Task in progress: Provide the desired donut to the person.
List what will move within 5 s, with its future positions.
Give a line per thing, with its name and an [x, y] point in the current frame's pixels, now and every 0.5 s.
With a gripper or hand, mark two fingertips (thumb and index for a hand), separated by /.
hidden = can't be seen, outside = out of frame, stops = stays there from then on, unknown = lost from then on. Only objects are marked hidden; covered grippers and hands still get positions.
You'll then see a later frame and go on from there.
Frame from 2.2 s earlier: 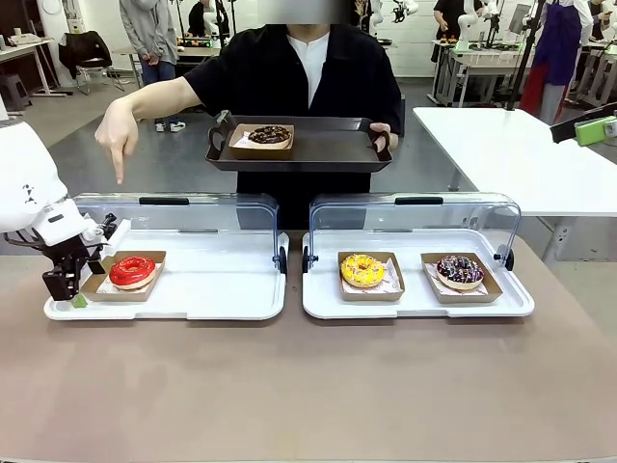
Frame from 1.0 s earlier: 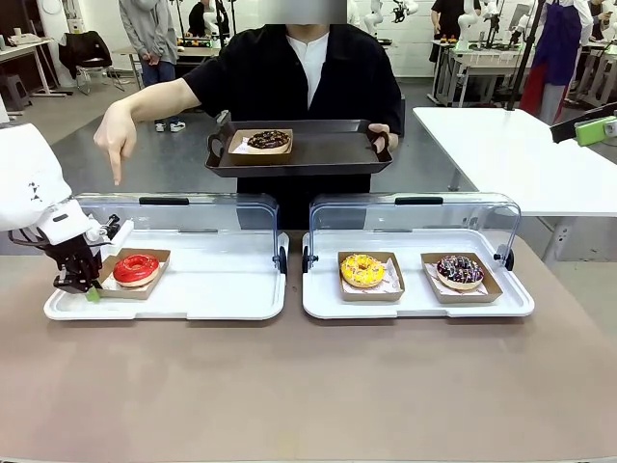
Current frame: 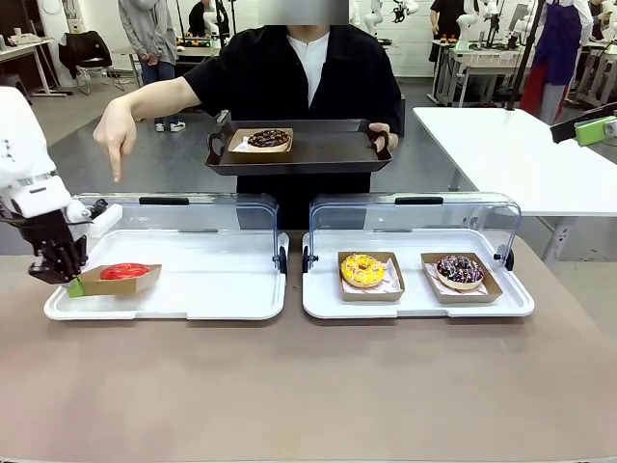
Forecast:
red glazed donut in paper box: [119, 279] [98, 259] [94, 231] [100, 198] [105, 177] [105, 177] [105, 171] [114, 134] [212, 117] [266, 132] [303, 147]
black serving tray with handles: [299, 148] [298, 148] [295, 151] [291, 156] [285, 168] [278, 181] [275, 183] [275, 186] [273, 183] stops
chocolate donut with golden sprinkles in paper box: [261, 145] [260, 145] [256, 148] [251, 153] [243, 165] [235, 179] [232, 181] [232, 183] [229, 179] [228, 178] [226, 176]
hand on the left: [123, 155]/[117, 181] [127, 146]/[117, 170] [150, 142]/[140, 164] [186, 142]/[178, 163] [201, 149]/[195, 167] [192, 159]/[185, 174] [191, 159]/[184, 175] [191, 161]/[184, 176] [189, 157]/[181, 174] stops
hand on the right: [370, 126]/[376, 149] [369, 126]/[375, 149] [368, 129]/[374, 151] [368, 133]/[375, 156] [371, 144]/[375, 168] [376, 158]/[375, 182] [376, 160]/[373, 185] [372, 163]/[371, 189] [372, 157]/[370, 186] [373, 155]/[371, 184] [373, 153]/[371, 181]
robot's left gripper: [78, 296]/[78, 295] [38, 289]/[38, 289] [41, 233]/[42, 233] [59, 198]/[59, 197] [59, 196]/[59, 196] [59, 196]/[60, 196] [59, 196]/[60, 196] [67, 147]/[67, 147] [165, 128]/[165, 128] [239, 141]/[239, 140] [276, 163]/[276, 162]

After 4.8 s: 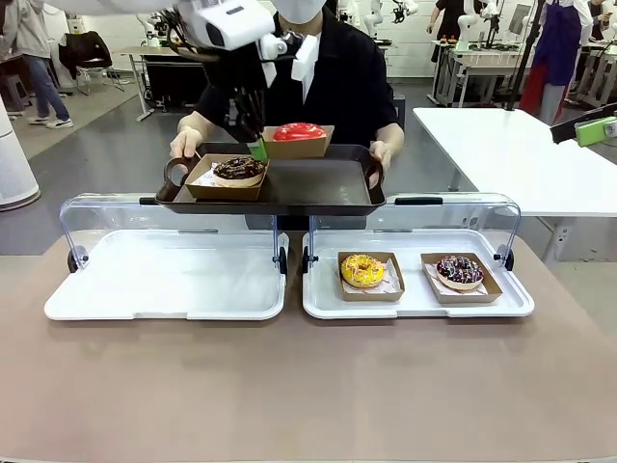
red glazed donut in paper box: [298, 141] [309, 155] [307, 168] [313, 170] [317, 169] [314, 173] [312, 173] [310, 171] [307, 171] [306, 170] [335, 157]
black serving tray with handles: [272, 180] [267, 178] [269, 178] [271, 178] [272, 177] [270, 176] [270, 176] [268, 175] [265, 175] [265, 174] [298, 162]
chocolate donut with golden sprinkles in paper box: [228, 176] [224, 175] [224, 175] [226, 175] [228, 174] [226, 174] [226, 174] [224, 173] [221, 173] [222, 172] [256, 159]
hand on the left: [188, 156]/[180, 172] [185, 155]/[178, 169] [186, 156]/[179, 170] [188, 156]/[181, 170] [189, 156]/[182, 170] [187, 155]/[180, 169] [186, 155]/[179, 169] [184, 154]/[179, 168] [182, 155]/[176, 169] [182, 155]/[176, 168] [211, 144]/[205, 158]
hand on the right: [374, 153]/[372, 182] [371, 151]/[369, 179] [371, 151]/[369, 180] [372, 151]/[370, 180] [373, 149]/[371, 177] [370, 149]/[368, 176] [368, 148]/[367, 176] [365, 146]/[365, 175] [363, 147]/[362, 175] [363, 147]/[363, 175] [378, 137]/[385, 163]
robot's left gripper: [264, 158]/[264, 158] [282, 171]/[282, 171] [278, 186]/[278, 186] [285, 188]/[285, 187] [288, 190]/[293, 171] [287, 188]/[293, 165] [287, 184]/[294, 161] [277, 178]/[284, 155] [163, 103]/[180, 85] [53, 124]/[82, 107] [12, 149]/[44, 132]

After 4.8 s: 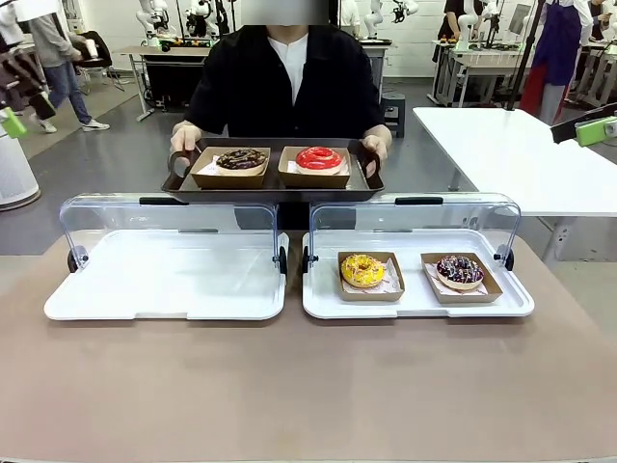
red glazed donut in paper box: [314, 167] [367, 143] [449, 129] [465, 136] [480, 143] [497, 150] [514, 156] [523, 159] stops
black serving tray with handles: [274, 171] [334, 149] [424, 139] [453, 147] [482, 155] [507, 162] [523, 168] [530, 174] stops
chocolate donut with golden sprinkles in paper box: [231, 168] [292, 145] [403, 141] [444, 150] [485, 159] [519, 167] [538, 173] [546, 177] stops
hand on the left: [190, 150]/[182, 163] [242, 136]/[238, 150] [349, 149]/[342, 153] [392, 144]/[383, 149] [435, 139]/[424, 145] [468, 139]/[455, 145] [485, 144]/[471, 150] [493, 147]/[478, 152] stops
hand on the right: [367, 145]/[369, 173] [395, 124]/[410, 150] [434, 108]/[451, 118] [458, 137]/[465, 146] [481, 165]/[478, 173] [507, 183]/[499, 193] [528, 188]/[522, 200] [536, 192]/[528, 205] stops
robot's left gripper: [20, 137]/[51, 120] [13, 151]/[45, 134] [14, 148]/[46, 131] [7, 120]/[47, 110] outside/[10, 87] outside outside/[11, 130] stops

